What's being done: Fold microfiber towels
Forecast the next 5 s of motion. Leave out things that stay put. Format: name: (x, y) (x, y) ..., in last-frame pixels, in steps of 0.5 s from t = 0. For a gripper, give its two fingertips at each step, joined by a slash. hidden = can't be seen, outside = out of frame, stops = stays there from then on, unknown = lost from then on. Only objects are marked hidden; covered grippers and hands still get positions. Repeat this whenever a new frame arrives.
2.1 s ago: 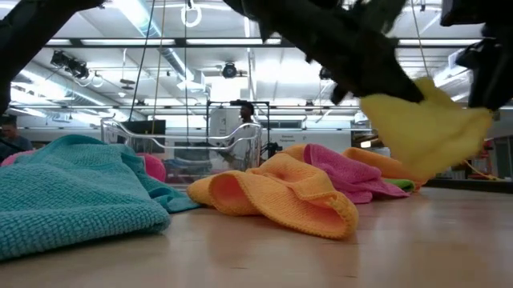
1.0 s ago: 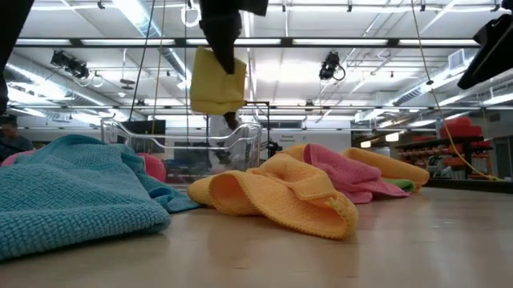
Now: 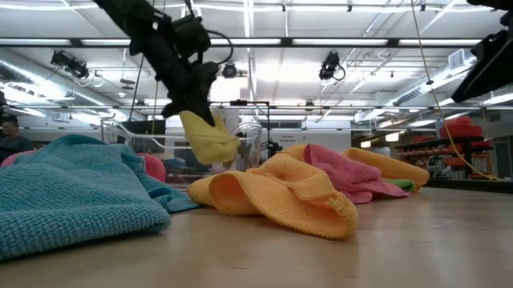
yellow towel: (209, 138) (212, 153) (221, 154) (221, 162) (217, 169) (212, 172) stops
robot's left gripper: (212, 130)/(213, 128) (213, 143)/(215, 142) (220, 144)/(223, 142) (220, 162)/(223, 160) (214, 166)/(222, 162) (203, 159)/(213, 157) (211, 143)/(215, 144) (234, 155)/(239, 157) (240, 158)/(245, 160) (226, 148)/(229, 149) (247, 103)/(249, 104)
robot's right gripper: (470, 95)/(456, 100) (463, 93)/(450, 98) (459, 89)/(446, 95) stops

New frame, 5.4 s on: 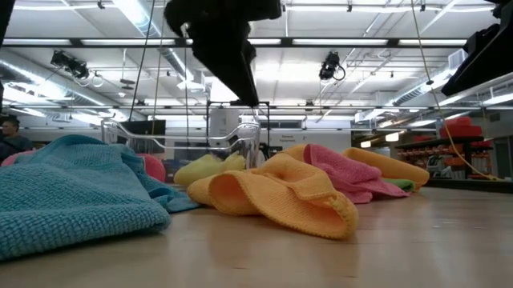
orange towel with white tag: (277, 195) (271, 195) (274, 194) (288, 193) (287, 190) (292, 179) (290, 163) (333, 139) (418, 94) (433, 79) (417, 124)
pink towel: (351, 177) (351, 177) (351, 177) (353, 177) (354, 177) (354, 176) (356, 175) (361, 176) (367, 179) (371, 181) (368, 186)
robot's left gripper: (257, 109)/(253, 107) (274, 188)/(263, 199) (282, 173)/(266, 186) (301, 180)/(290, 191) (301, 164)/(301, 165) (292, 123)/(292, 124) (315, 92)/(315, 92) (391, 26)/(391, 26) outside outside outside
robot's right gripper: (460, 86)/(446, 93) (453, 86)/(440, 93) (453, 86)/(441, 93) (453, 87)/(441, 93) (453, 86)/(440, 93) (447, 71)/(434, 82) (421, 85)/(404, 88) (439, 77)/(417, 81) outside/(472, 38) (494, 41)/(461, 54) (440, 106)/(427, 105)

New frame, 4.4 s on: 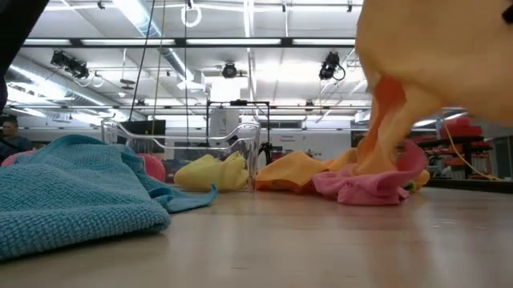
orange towel with white tag: (437, 68) (417, 124) (417, 122) (428, 95) (437, 82) (445, 79) (453, 76) (480, 46) (457, 112) (429, 166) (417, 187)
robot's left gripper: outside outside outside outside outside outside outside outside (384, 24)/(385, 23) (327, 126)/(327, 127) (292, 138)/(292, 140)
robot's right gripper: (508, 21)/(468, 39) (449, 97)/(433, 98) (427, 117)/(424, 116) outside/(511, 4) outside outside outside outside outside (454, 124)/(452, 125) (392, 133)/(388, 133)

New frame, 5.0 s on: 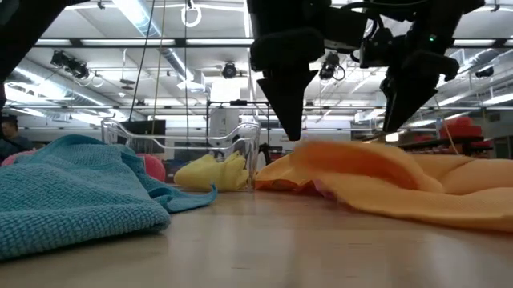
orange towel with white tag: (417, 187) (410, 191) (410, 191) (419, 195) (434, 202) (434, 202) (419, 204) (380, 211) (360, 214) stops
pink towel: (378, 187) hidden hidden hidden (353, 185) (353, 185) (353, 185) hidden hidden hidden hidden
robot's left gripper: (292, 138)/(292, 140) (282, 135)/(276, 138) (262, 130)/(253, 132) (256, 132)/(248, 134) (302, 125)/(297, 127) (365, 158)/(358, 173) (359, 160)/(356, 171) (246, 155)/(244, 157) (235, 145)/(225, 155) (293, 153)/(270, 178) (296, 187)/(283, 203)
robot's right gripper: (392, 133)/(388, 133) (421, 115)/(406, 124) (494, 155)/(455, 167) (508, 227)/(446, 215) outside outside/(511, 142) outside/(498, 142) outside/(482, 136) (492, 184)/(454, 168) (492, 179)/(454, 165) (492, 178)/(453, 165)

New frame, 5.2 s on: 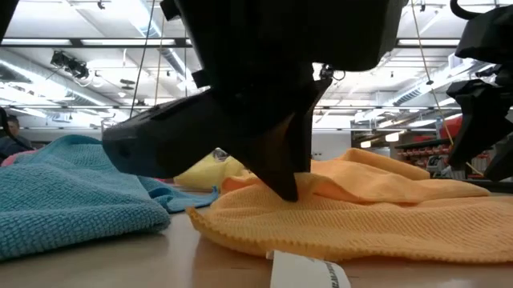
orange towel with white tag: (357, 214) (352, 210) (341, 199) (336, 195) (336, 196) (335, 196) (336, 196) (340, 196) (351, 197) (359, 203) (361, 210)
robot's left gripper: (302, 183)/(292, 196) (304, 173)/(297, 183) (297, 98)/(295, 101) (275, 108)/(273, 110) (265, 110)/(263, 113) (256, 112)/(255, 113) (256, 112)/(256, 113) (258, 113)/(257, 114) (253, 125)/(252, 126) (225, 183)/(223, 184) (245, 186)/(243, 187)
robot's right gripper: (491, 178)/(453, 165) (491, 178)/(453, 165) (473, 168)/(438, 153) (479, 202)/(444, 178) (460, 193)/(437, 172) (465, 184)/(451, 173) (469, 186)/(468, 185) (501, 158)/(499, 158) outside outside outside

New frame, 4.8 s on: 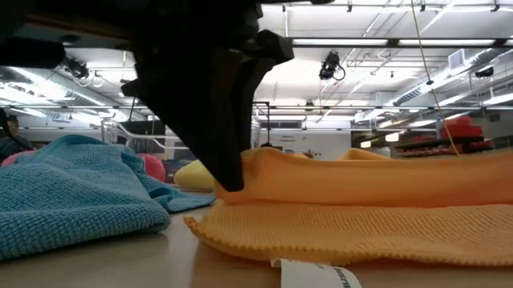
orange towel with white tag: (361, 208) (361, 212) (361, 213) (361, 214) (359, 212) (353, 215) (353, 219) (353, 219) (357, 217) (373, 218) (359, 218)
robot's left gripper: (240, 186)/(236, 189) (238, 193)/(223, 201) (252, 191)/(229, 202) (250, 223)/(235, 234) (266, 170)/(260, 173) (236, 199)/(222, 203) (260, 178)/(209, 190) (287, 182)/(273, 196) (266, 203)/(257, 215) (266, 212)/(258, 224) (258, 190)/(246, 199)

